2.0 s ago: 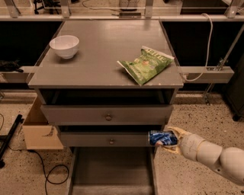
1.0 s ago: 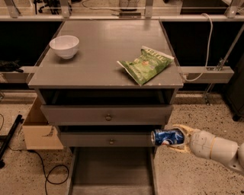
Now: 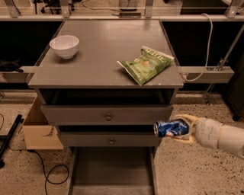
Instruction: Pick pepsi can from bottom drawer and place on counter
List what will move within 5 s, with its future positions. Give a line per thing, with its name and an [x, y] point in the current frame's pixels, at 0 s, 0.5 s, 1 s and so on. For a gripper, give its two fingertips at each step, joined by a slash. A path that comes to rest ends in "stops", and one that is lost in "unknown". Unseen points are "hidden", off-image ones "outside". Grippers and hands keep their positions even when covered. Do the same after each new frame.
blue pepsi can: [172, 128] [178, 116] [178, 113] [182, 91] [183, 84] [182, 77] [179, 68] [176, 58] [168, 40] [159, 33] [150, 25]
robot gripper: [172, 118]/[168, 137] [178, 105]/[174, 125] [178, 102]/[176, 122] [184, 79]/[179, 102] [185, 71]/[181, 96] [183, 65]/[179, 88] [180, 56]/[177, 79] [176, 46]/[175, 69] [168, 28]/[167, 51] [160, 19]/[159, 44] [151, 10]/[151, 36]

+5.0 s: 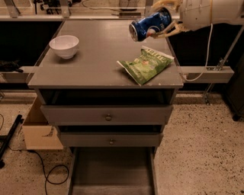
blue pepsi can: [150, 25] [132, 26] [114, 25] [111, 26] [104, 29] [94, 32] [91, 35] [87, 39] [85, 40] [83, 45] [80, 48]
robot gripper: [151, 10]/[151, 36] [133, 12]/[134, 37] [113, 11]/[116, 35] [110, 13]/[113, 36] [103, 16]/[107, 39] [92, 19]/[97, 42] [89, 23]/[94, 44] [86, 27]/[91, 48] [83, 28]/[90, 48] [81, 33]/[88, 53] [79, 37]/[86, 56]

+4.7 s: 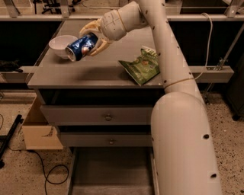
blue pepsi can: [82, 47] [80, 49] [78, 52] [78, 53] [78, 53] [76, 54] [74, 51] [72, 47] [71, 42] [67, 45] [64, 50]
robot gripper: [80, 35]/[87, 55] [78, 37]/[85, 57] [77, 40]/[84, 59] [76, 41]/[84, 61] [76, 40]/[83, 61] [75, 41]/[82, 62] [73, 39]/[80, 59] [72, 34]/[79, 54] [71, 30]/[78, 50] [67, 34]/[74, 53] [64, 39]/[70, 57]

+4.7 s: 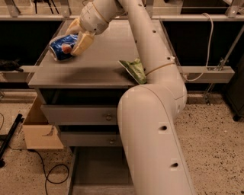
blue pepsi can: [66, 46] [63, 52] [59, 57] [57, 60] [58, 61] [61, 60] [69, 57] [73, 58] [82, 61] [84, 61] [86, 62]
robot gripper: [66, 35]/[73, 54] [63, 40]/[69, 58] [60, 46]/[65, 63] [58, 49]/[62, 66] [60, 51]/[63, 68] [63, 51]/[66, 68] [71, 48]/[74, 65] [75, 49]/[77, 66] [85, 51]/[86, 68] [87, 52]/[88, 69] [89, 53]/[90, 70]

